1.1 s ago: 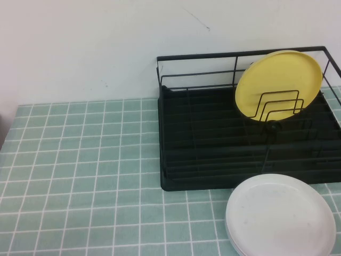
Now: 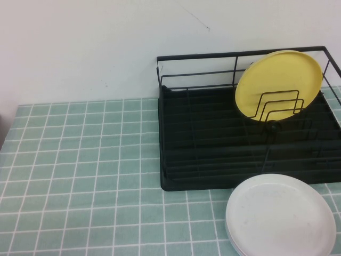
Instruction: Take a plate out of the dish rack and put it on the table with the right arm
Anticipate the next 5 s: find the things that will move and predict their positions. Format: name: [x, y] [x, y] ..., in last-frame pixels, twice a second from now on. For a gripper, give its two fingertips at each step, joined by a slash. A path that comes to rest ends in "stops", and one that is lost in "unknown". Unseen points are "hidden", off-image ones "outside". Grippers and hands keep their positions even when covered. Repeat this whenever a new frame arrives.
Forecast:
yellow plate: [279, 86] [279, 86] [279, 86] [279, 86] [279, 86] [279, 86] [279, 86] [279, 86] [292, 49] [324, 92] [319, 155]
robot's right gripper: outside outside outside outside [332, 80]/[335, 77] [293, 57]/[302, 35] [286, 66]/[291, 45] [286, 60]/[289, 48] [299, 32]/[302, 24] outside outside

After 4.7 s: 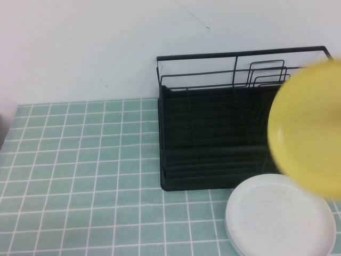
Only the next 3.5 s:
yellow plate: [338, 129] [309, 168] [281, 207] [282, 209] [285, 215] [281, 217] stops
robot's right gripper: outside [332, 194]/[336, 194] [318, 201]/[322, 201] [313, 196]/[326, 197] [332, 205]/outside outside outside outside

